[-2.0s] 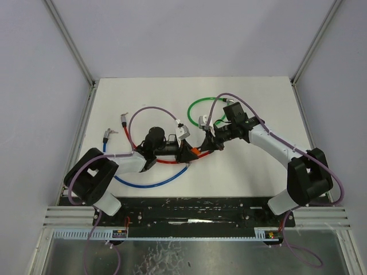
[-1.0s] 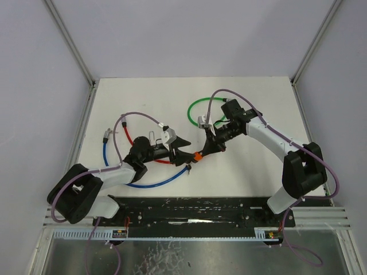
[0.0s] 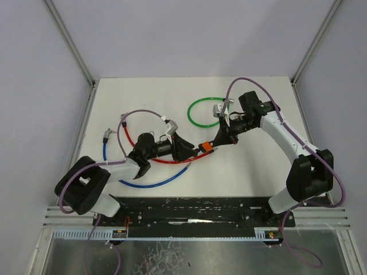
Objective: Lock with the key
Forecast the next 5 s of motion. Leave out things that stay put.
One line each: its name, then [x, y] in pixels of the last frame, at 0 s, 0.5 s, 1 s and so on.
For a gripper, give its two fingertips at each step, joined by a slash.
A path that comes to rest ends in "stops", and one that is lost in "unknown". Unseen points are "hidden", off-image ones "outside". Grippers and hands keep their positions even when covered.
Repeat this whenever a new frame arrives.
orange padlock: [207, 147] [207, 147] [207, 147] [217, 136] [241, 124] [263, 117] stops
black-headed keys: [197, 152] [197, 155] [198, 156] [187, 151] [183, 146] [181, 145] [182, 148] [182, 151] [186, 148] [195, 141] [205, 133]
robot's left gripper: [195, 146]/[198, 151] [200, 148]/[201, 149] [201, 150]/[201, 150] [188, 146]/[188, 146] [185, 141]/[185, 141] [183, 140]/[183, 141] [183, 143]/[184, 143] [184, 145]/[184, 145] [185, 144]/[185, 144] [199, 139]/[199, 139] [207, 132]/[207, 132]
robot's right gripper: [213, 144]/[213, 144] [213, 145]/[213, 145] [213, 145]/[213, 145] [222, 137]/[222, 137] [246, 122]/[246, 122] [265, 124]/[265, 124] [266, 116]/[267, 117] [266, 111]/[279, 116] [271, 93]/[289, 87] [230, 130]/[235, 116] [217, 141]/[219, 129]

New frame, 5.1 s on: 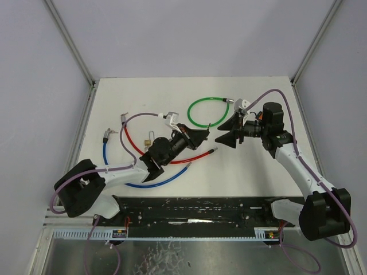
black-headed keys: [207, 132] [208, 135] [207, 133] [207, 132] [206, 132] [214, 135] [250, 129] [257, 130] [261, 132] stops
robot's left gripper: [208, 131]/[208, 131] [207, 129]/[207, 129] [207, 130]/[207, 130] [207, 131]/[207, 131] [204, 131]/[209, 130] [193, 131]/[207, 128] [181, 137]/[200, 144] [179, 138]/[198, 147] [178, 137]/[197, 146] [173, 133]/[190, 138] [162, 131]/[179, 132]
robot's right gripper: [215, 140]/[217, 129] [211, 138]/[213, 130] [208, 137]/[209, 132] [207, 137]/[207, 136] [207, 138]/[207, 138] [215, 133]/[215, 133] [252, 125]/[252, 125] [266, 131]/[266, 131] [259, 124]/[269, 120] [237, 124]/[247, 113] [220, 134]/[224, 117]

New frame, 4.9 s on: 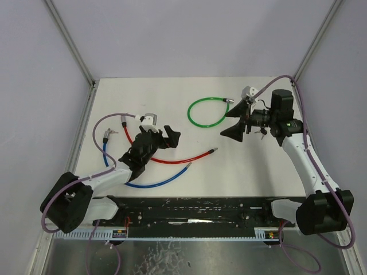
brass padlock: hidden hidden hidden hidden hidden hidden [165, 139] [183, 145] [202, 153] [204, 156] [205, 159]
small silver keys: hidden hidden [146, 149] [146, 149] [148, 149] [154, 149] [160, 148] [177, 153] [192, 161] [195, 163] [196, 164]
robot's left gripper: [163, 132]/[180, 132] [145, 133]/[163, 131] [142, 139]/[152, 138] [142, 141]/[150, 140] [144, 140]/[151, 140] [146, 140]/[151, 140] [156, 141]/[161, 141] [182, 143]/[185, 143] [199, 153]/[200, 155] [203, 157]/[204, 159] [203, 157]/[204, 160]
robot's right gripper: [221, 132]/[225, 115] [220, 137]/[224, 122] [220, 137]/[225, 122] [220, 137]/[225, 123] [220, 137]/[225, 123] [220, 137]/[225, 123] [220, 137]/[225, 122] [219, 148]/[221, 132] [218, 159]/[216, 143] [214, 161]/[211, 150] [211, 158]/[211, 155]

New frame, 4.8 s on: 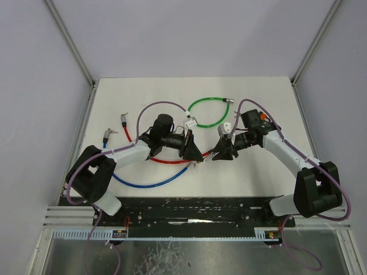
brass padlock: [205, 158] [205, 159] [204, 158] [203, 157] [203, 156] [203, 156] [204, 155] [204, 157] [200, 159] [197, 159] [204, 154]
robot's left gripper: [203, 157]/[204, 159] [204, 158]/[204, 160] [198, 148]/[202, 156] [189, 146]/[194, 163] [199, 152]/[203, 161] [203, 154]/[204, 159] [204, 157]/[205, 159] [204, 159]/[205, 161] [200, 161]/[200, 163] [193, 155]/[195, 160] [189, 147]/[193, 157]
robot's right gripper: [212, 159]/[211, 154] [211, 156]/[211, 156] [211, 153]/[211, 153] [212, 153]/[212, 153] [212, 153]/[212, 153] [212, 152]/[212, 152] [212, 152]/[212, 152] [210, 155]/[210, 155] [203, 158]/[203, 158] [199, 157]/[199, 157] [214, 148]/[214, 148]

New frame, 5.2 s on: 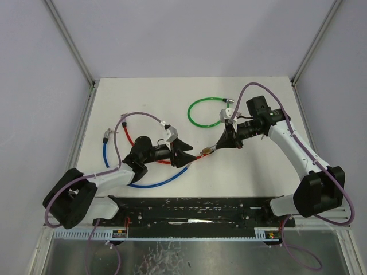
brass padlock: [208, 150] [208, 150] [208, 150] [208, 150] [209, 147] [209, 145] [210, 142] [210, 141] [208, 138] [205, 136] [180, 122]
small silver keys: [201, 155] [201, 156] [201, 156] [201, 155] [193, 151] [187, 145] [175, 125] [168, 114] [166, 112] stops
robot's left gripper: [194, 149]/[197, 157] [198, 149]/[201, 155] [204, 152]/[205, 154] [204, 153]/[204, 154] [194, 153]/[194, 153] [187, 147]/[187, 147] [175, 124]/[175, 124] [165, 109]/[165, 109] [154, 111]/[158, 108] [143, 119]/[152, 117] [128, 125]/[143, 121]
robot's right gripper: [216, 146]/[216, 146] [216, 146]/[216, 146] [216, 146]/[216, 146] [216, 146]/[216, 146] [217, 144]/[217, 144] [217, 142]/[217, 142] [217, 140]/[217, 140] [218, 139]/[218, 139] [218, 138]/[218, 138] [214, 135]/[214, 135] [184, 118]/[184, 118]

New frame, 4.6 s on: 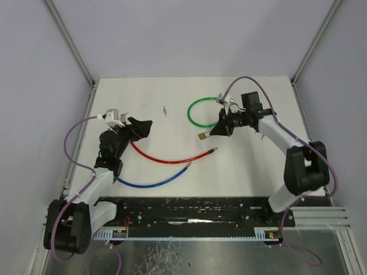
brass padlock: [204, 135] [174, 119] [159, 117] stops
robot's left gripper: [138, 123]/[151, 120] [128, 125]/[143, 121] [128, 126]/[143, 122] [128, 127]/[143, 123] [131, 129]/[146, 124] [146, 128]/[160, 126] [149, 127]/[164, 127] [147, 127]/[163, 127] stops
robot's right gripper: [210, 134]/[210, 134] [178, 116]/[178, 116] [162, 116]/[163, 116] [171, 109]/[179, 108] [187, 114]/[191, 106] [201, 150]/[200, 139] [207, 158]/[203, 147] [205, 159]/[203, 152] [204, 159]/[202, 154] stops

